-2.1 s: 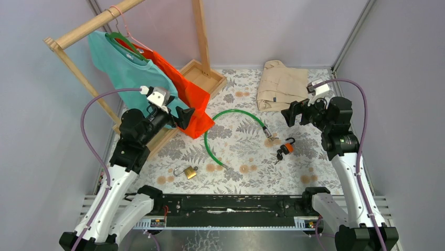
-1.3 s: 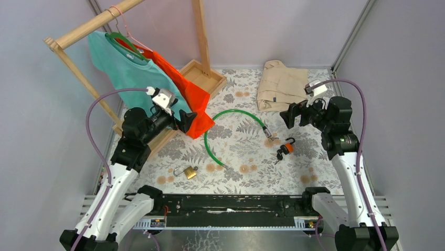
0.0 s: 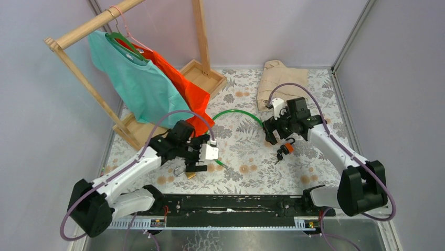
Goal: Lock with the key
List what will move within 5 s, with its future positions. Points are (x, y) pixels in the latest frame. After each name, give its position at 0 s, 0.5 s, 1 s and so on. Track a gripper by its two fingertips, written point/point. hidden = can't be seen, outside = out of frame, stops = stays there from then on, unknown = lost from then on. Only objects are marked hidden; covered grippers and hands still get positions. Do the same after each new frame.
green cable lock: (232, 135) (232, 135) (232, 135) (232, 146) (233, 161) (234, 164) (234, 166) (234, 162) (232, 155) (222, 156) (222, 155)
small silver keys: hidden (273, 139) (272, 136) (275, 133) (278, 132) hidden hidden (266, 96) (267, 89) (268, 92) (269, 92)
robot's left gripper: (206, 149)/(204, 169) (213, 153)/(210, 171) (214, 148)/(211, 168) (236, 121)/(233, 139) (254, 124)/(251, 139) (254, 128)/(254, 129) (250, 124)/(250, 125) (255, 117)/(255, 117) (262, 120)/(262, 120) (265, 124)/(264, 124) (264, 124)/(264, 124)
robot's right gripper: (266, 139)/(280, 129) (262, 137)/(272, 132) (265, 134)/(268, 132) (266, 126)/(270, 124) (267, 131)/(270, 130) (268, 131)/(271, 129) (263, 120)/(271, 112) (262, 115)/(269, 105) (256, 109)/(260, 101) (256, 111)/(257, 108) (257, 112)/(258, 109)

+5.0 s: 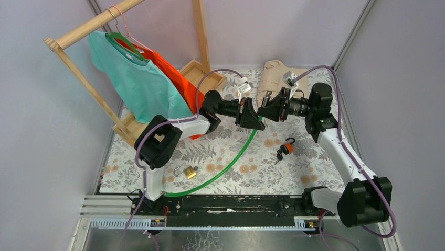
green cable lock: (222, 155) (241, 145) (254, 137) (262, 123) (261, 125) (260, 126) stops
small silver keys: (269, 92) (269, 90) (272, 87) (286, 84) (286, 88) (285, 91) (283, 92) (277, 95) (269, 93) (261, 91) (258, 92)
robot's left gripper: (264, 123)/(264, 124) (251, 109)/(251, 112) (235, 101)/(240, 105) (225, 119)/(234, 124) (225, 115)/(234, 118) (227, 106)/(234, 108) (232, 105)/(234, 106) (237, 106)/(237, 106) (243, 109)/(243, 110) (247, 110)/(248, 110) (249, 112)/(249, 113)
robot's right gripper: (257, 112)/(258, 109) (263, 111)/(265, 108) (274, 104)/(277, 103) (284, 102)/(288, 102) (284, 107)/(287, 107) (283, 108)/(286, 108) (282, 109)/(285, 108) (276, 111)/(278, 111) (270, 104)/(272, 104) (263, 104)/(265, 104) (261, 106)/(263, 105)

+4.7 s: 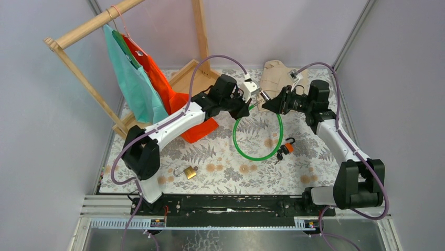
green cable lock: (258, 129) (259, 130) (260, 130) (261, 130) (263, 130) (261, 130) (255, 132) (250, 134) (251, 135) (252, 139) (252, 139)
small silver keys: (259, 91) (258, 93) (257, 93) (258, 93) (257, 92) (257, 93) (254, 97) (252, 100) (247, 102) (246, 107) (245, 106)
robot's left gripper: (248, 112)/(248, 113) (249, 112)/(250, 113) (250, 112)/(250, 112) (252, 112)/(252, 113) (253, 112)/(254, 113) (253, 113)/(253, 113) (250, 112)/(250, 112) (245, 115)/(245, 116) (244, 118)/(244, 118) (243, 123)/(244, 125) (243, 125)/(244, 126)
robot's right gripper: (262, 105)/(264, 104) (262, 106)/(264, 105) (262, 106)/(264, 105) (262, 107)/(264, 105) (262, 106)/(265, 105) (261, 107)/(264, 106) (260, 109)/(262, 107) (255, 115)/(257, 113) (253, 115)/(255, 113) (252, 121)/(254, 118) (252, 121)/(253, 118)

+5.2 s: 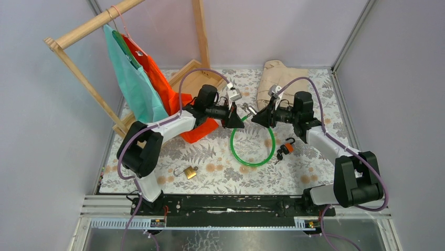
green cable lock: (252, 139) (250, 136) (246, 132) (243, 129) (241, 132) (241, 133) stops
small silver keys: (245, 106) (244, 105) (243, 103) (244, 103) (245, 111) (244, 114) (244, 115) (244, 116) stops
robot's left gripper: (244, 124)/(244, 124) (243, 121)/(244, 121) (239, 118)/(239, 119) (237, 112)/(237, 113) (236, 119)/(236, 120) (237, 122)/(237, 123) (237, 122)/(239, 126) (237, 118)/(239, 128) (242, 110)/(242, 118) (242, 115)/(241, 118) (243, 115)/(241, 118)

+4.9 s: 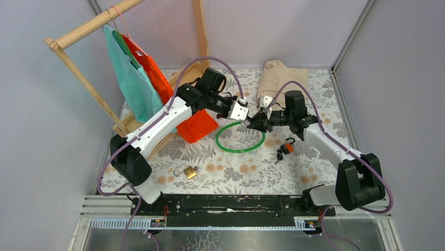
green cable lock: (241, 135) (240, 136) (240, 137) (237, 145) (240, 142) (247, 134) stops
small silver keys: (245, 119) hidden (245, 121) hidden (245, 115) (248, 110) (249, 110) (249, 110) (247, 110) stops
robot's left gripper: (243, 114)/(242, 118) (243, 113)/(241, 116) (242, 109)/(236, 118) (236, 111)/(232, 128) (235, 101)/(242, 114) (236, 99)/(247, 107) (244, 100)/(251, 103) (248, 102)/(250, 103) (245, 102)/(251, 106) (231, 113)/(236, 123) (236, 125)/(236, 126)
robot's right gripper: (247, 127)/(247, 123) (247, 127)/(247, 123) (247, 127)/(247, 123) (247, 130)/(248, 126) (249, 127)/(250, 124) (254, 120)/(255, 117) (254, 120)/(256, 116) (254, 120)/(256, 116) (253, 121)/(255, 117) stops

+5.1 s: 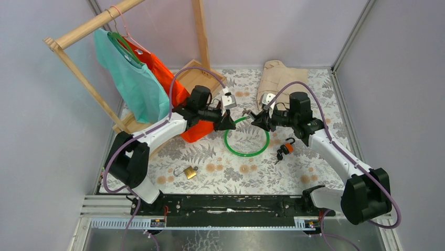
robot's left gripper: (236, 126)/(237, 127) (239, 127)/(239, 128) (236, 123)/(236, 124) (238, 125)/(239, 136) (240, 109)/(240, 124) (240, 114)/(240, 119) (241, 119)/(241, 119) (240, 116)/(243, 121) (239, 110)/(243, 118) (243, 115)/(243, 116) (243, 115)/(243, 115)

